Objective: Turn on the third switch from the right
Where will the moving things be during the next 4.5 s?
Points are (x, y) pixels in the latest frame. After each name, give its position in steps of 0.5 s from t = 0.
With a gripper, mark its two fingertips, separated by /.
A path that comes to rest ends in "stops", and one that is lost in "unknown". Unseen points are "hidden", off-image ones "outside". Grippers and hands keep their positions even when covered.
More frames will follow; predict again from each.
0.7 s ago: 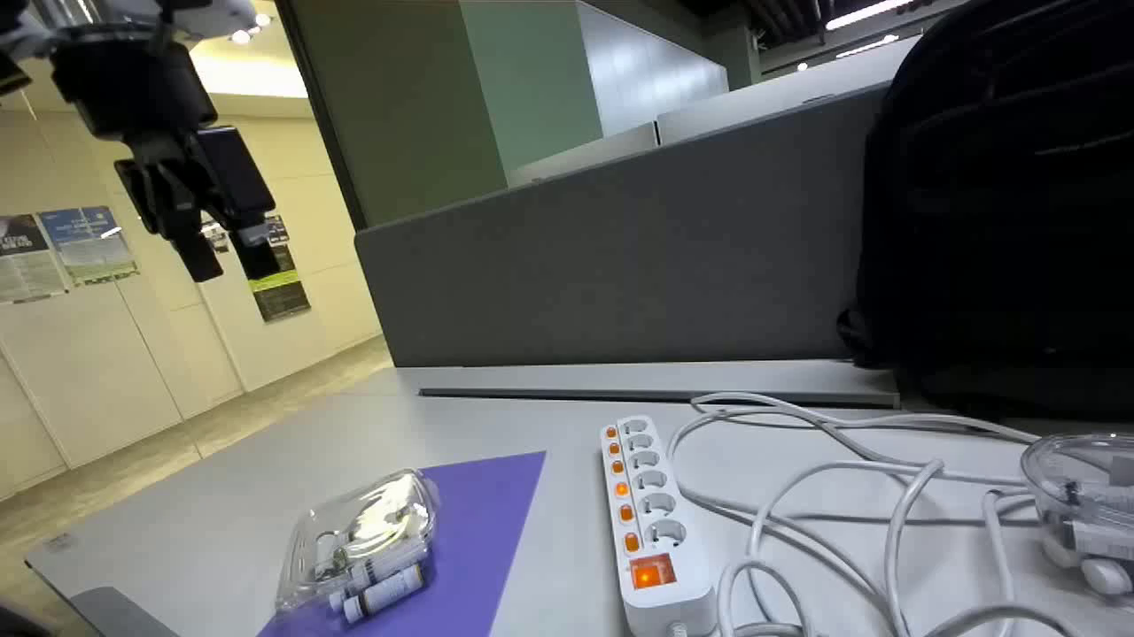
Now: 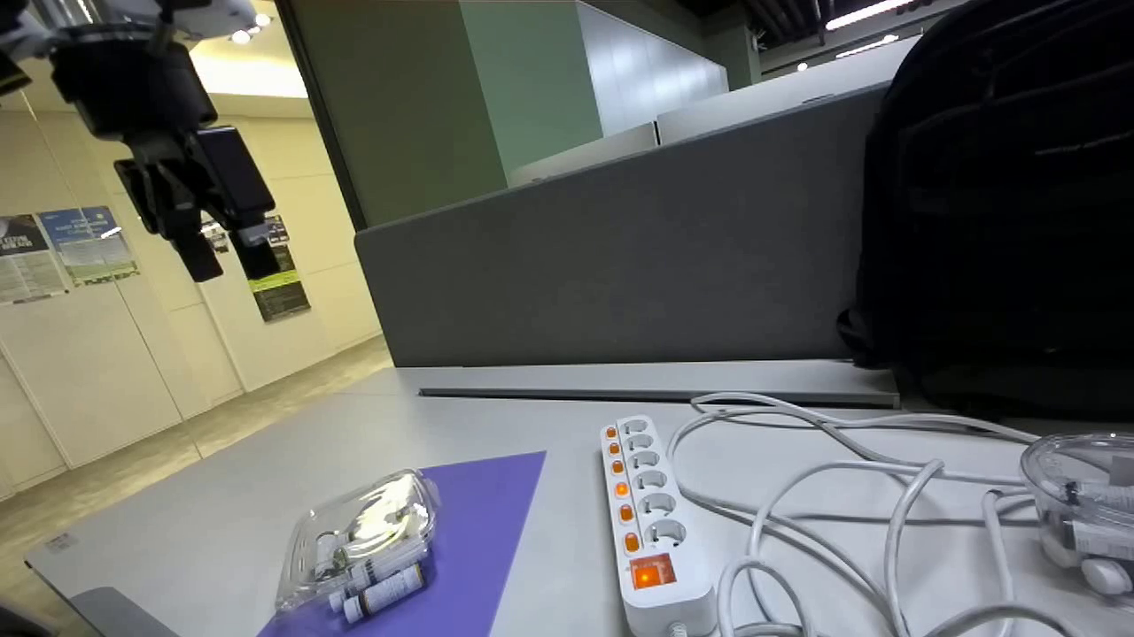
black robot gripper: (207, 278)/(262, 274) (289, 287)/(343, 292) (375, 306)/(428, 319) (465, 373)/(523, 390) (529, 412)/(588, 433) (559, 437)/(610, 456) (579, 460)/(618, 475) (600, 483)/(624, 490) (620, 506)/(629, 504) (620, 506)/(629, 504)

